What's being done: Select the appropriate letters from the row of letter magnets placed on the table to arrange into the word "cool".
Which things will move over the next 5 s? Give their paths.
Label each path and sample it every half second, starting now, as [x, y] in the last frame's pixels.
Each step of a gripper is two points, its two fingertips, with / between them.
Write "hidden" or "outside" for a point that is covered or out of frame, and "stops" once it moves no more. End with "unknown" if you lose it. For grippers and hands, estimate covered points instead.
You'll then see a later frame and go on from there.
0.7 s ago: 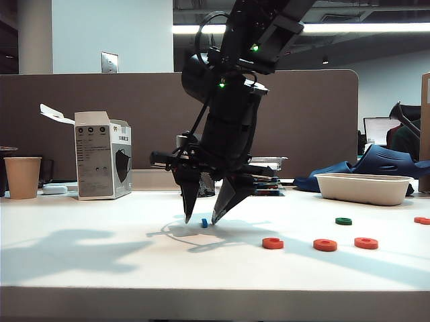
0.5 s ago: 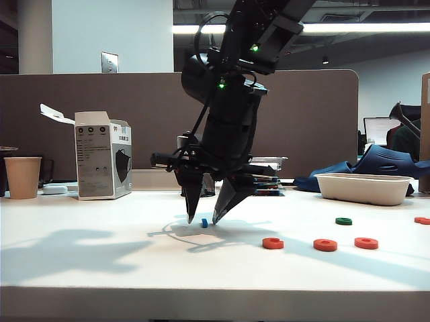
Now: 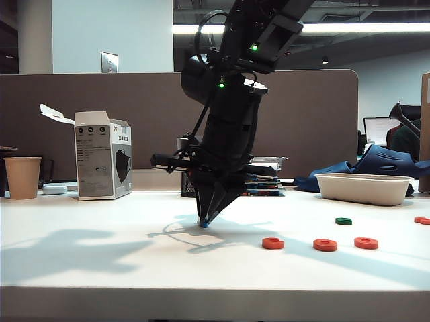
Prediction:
blue letter l magnet: [204, 223] [238, 171] [309, 140] [378, 177] [406, 232] [402, 242] stops
robot's right gripper: [201, 221]/[206, 221] [213, 184]/[217, 184] [301, 121]/[306, 121] [392, 180]/[397, 180] [405, 229]/[411, 228] [394, 243]/[414, 243] [397, 244]/[419, 244] [378, 208]/[404, 208] [406, 86]/[408, 86] outside outside

